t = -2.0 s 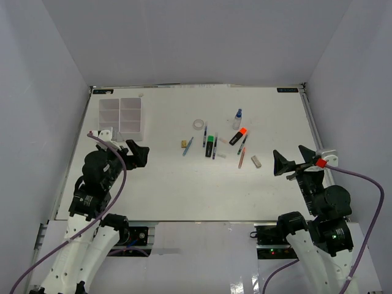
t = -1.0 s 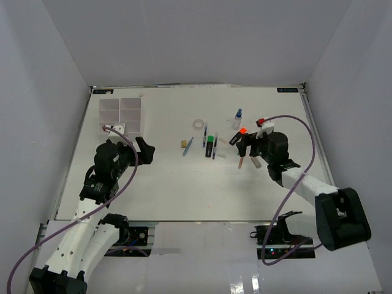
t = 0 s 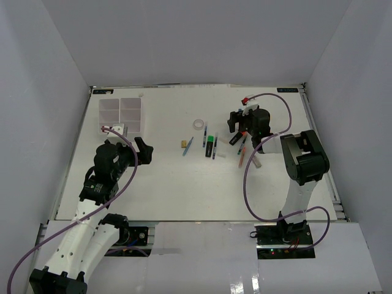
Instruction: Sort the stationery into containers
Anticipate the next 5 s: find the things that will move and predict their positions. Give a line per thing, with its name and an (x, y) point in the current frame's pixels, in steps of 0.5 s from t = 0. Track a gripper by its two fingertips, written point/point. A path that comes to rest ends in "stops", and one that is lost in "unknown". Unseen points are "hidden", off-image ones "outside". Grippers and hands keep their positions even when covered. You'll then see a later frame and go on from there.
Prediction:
clear spray bottle with blue cap: (237, 119) (237, 119) hidden hidden (194, 148) (188, 156) (184, 164) stops
robot's left gripper: (133, 148)/(152, 147) (133, 148)/(152, 147) (133, 148)/(152, 147) (136, 148)/(154, 149) (156, 143)/(169, 151) (160, 138)/(172, 148) (145, 140)/(163, 145) (151, 143)/(167, 149) (158, 148)/(173, 150) (174, 155)/(192, 155) (178, 157)/(191, 157)
robot's right gripper: (228, 120)/(244, 116) (231, 115)/(242, 112) (233, 115)/(239, 114) (209, 120)/(213, 114) (187, 154)/(187, 147) (181, 159)/(181, 151) (178, 167)/(178, 160) (183, 179)/(184, 162) (202, 162)/(212, 144) (230, 159)/(248, 149) (236, 162)/(255, 152)

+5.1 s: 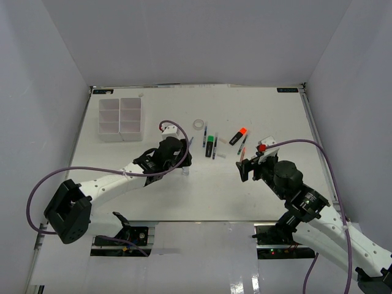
clear spray bottle with blue cap: (185, 167) (186, 168) hidden hidden hidden (105, 101) hidden hidden hidden (110, 108) (110, 108)
robot's left gripper: (179, 157)/(191, 157) (181, 157)/(185, 156) (152, 116)/(157, 115) (106, 86)/(111, 85) (95, 91)/(99, 89) (99, 91)/(103, 90) (104, 101)/(109, 99) (102, 105)/(115, 99) (122, 112)/(141, 108) (137, 140)/(154, 138) (137, 140)/(155, 138)
robot's right gripper: (236, 162)/(255, 153) (237, 162)/(256, 153) (235, 164)/(254, 154) (232, 168)/(249, 157) (232, 169)/(248, 157) (231, 170)/(248, 158) (231, 171)/(247, 159) (232, 172)/(248, 160) (233, 169)/(252, 160) (235, 153)/(256, 150) (238, 137)/(247, 138)

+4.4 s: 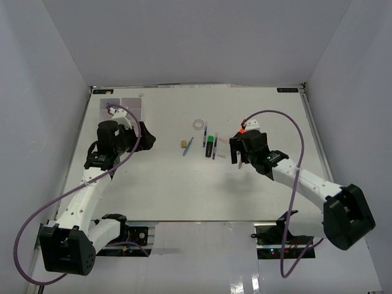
thin green pen: hidden hidden (244, 143) (244, 141) (232, 137) (201, 141) (199, 142) (194, 141) (140, 104) (129, 99) (127, 104)
robot's left gripper: (137, 139)/(154, 138) (137, 140)/(155, 138) (137, 140)/(155, 139) (138, 140)/(155, 139) (146, 136)/(161, 134) (180, 126)/(192, 125) (197, 129)/(199, 129) (191, 125)/(192, 125) (131, 88)/(132, 88) (122, 86)/(123, 85) (112, 92)/(123, 87)
robot's right gripper: (235, 154)/(256, 150) (238, 137)/(248, 138) (241, 140)/(246, 141) (244, 139)/(246, 139) (233, 125)/(234, 125) (200, 141)/(200, 140) (198, 143)/(198, 142) (194, 151)/(205, 133) (207, 154)/(221, 139) (210, 156)/(225, 143) (212, 159)/(228, 147)

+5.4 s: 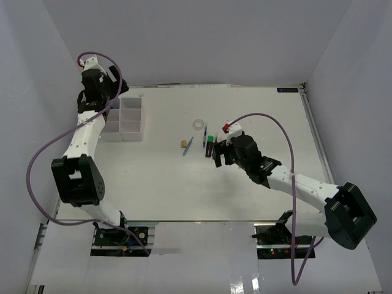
thin purple pen: (215, 146) hidden (215, 146) (215, 146) (216, 146) (215, 140) (204, 139) (200, 140) (194, 138) (184, 132) (150, 110)
robot's left gripper: (107, 90)/(124, 82) (118, 127)/(135, 122) (120, 129)/(137, 124) (119, 129)/(137, 124) (119, 129)/(136, 124) (130, 128)/(145, 123) (176, 124)/(189, 123) (196, 127)/(204, 127) (197, 129)/(200, 129) (193, 125)/(195, 125) (132, 90)/(134, 89)
robot's right gripper: (213, 154)/(229, 146) (212, 155)/(221, 153) (213, 145)/(219, 145) (213, 145)/(217, 145) (215, 144)/(216, 144) (215, 137)/(216, 137) (202, 137)/(203, 136) (199, 143)/(200, 141) (199, 141)/(200, 139) (195, 146)/(206, 133) (206, 154)/(220, 141)

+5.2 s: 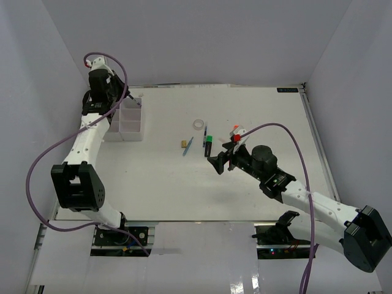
thin purple pen: (132, 98) (129, 101) (136, 105) (139, 106) (139, 106) (139, 106) (139, 106) (139, 106) hidden hidden hidden
thin blue pen: (205, 135) (205, 135) (205, 135) (205, 135) hidden hidden hidden hidden (202, 127) (193, 132) (189, 132)
clear tape roll: (198, 124) (198, 124) (198, 124) (198, 124) (198, 124) hidden hidden (189, 125) stops
robot's left gripper: (125, 87)/(127, 86) (121, 91)/(123, 90) (116, 97)/(129, 90) (110, 101)/(127, 94) (116, 127)/(134, 120) (117, 126)/(134, 120) (117, 126)/(134, 120) (125, 126)/(141, 120) (161, 120)/(175, 117) (185, 121)/(193, 120) (190, 121)/(191, 121)
robot's right gripper: (208, 157)/(222, 144) (208, 159)/(223, 146) (209, 158)/(225, 147) (197, 140)/(213, 134) (196, 141)/(204, 139) (200, 144)/(208, 143) (203, 140)/(207, 140) (209, 137)/(210, 137) (205, 133)/(206, 133) (197, 139)/(198, 138) (194, 144)/(201, 134)

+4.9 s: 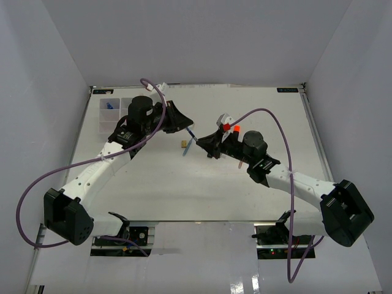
thin blue pen: (192, 134) (174, 122) (131, 99) (128, 103) (130, 106) (130, 107) (130, 107) (130, 107) hidden (130, 107) (130, 107)
black highlighter with orange cap: (235, 136) (235, 136) (235, 136) (235, 136) (235, 136) hidden (235, 136) (231, 136) (215, 136) (203, 143) (204, 142)
robot's left gripper: (191, 122)/(192, 122) (161, 102)/(163, 102) (117, 86)/(119, 85) (117, 90)/(121, 87) (113, 94)/(125, 87) (115, 109)/(131, 102) (123, 130)/(139, 124) (126, 130)/(141, 124) (162, 130)/(175, 127) (193, 133)/(205, 131) (202, 133)/(205, 133)
robot's right gripper: (197, 141)/(198, 139) (201, 148)/(214, 134) (212, 154)/(227, 143) (213, 155)/(229, 143) (217, 153)/(234, 143) (227, 141)/(247, 138) (230, 133)/(243, 133) (235, 138)/(240, 138) (219, 141)/(224, 138) (204, 148)/(208, 144) (204, 147)/(208, 142)

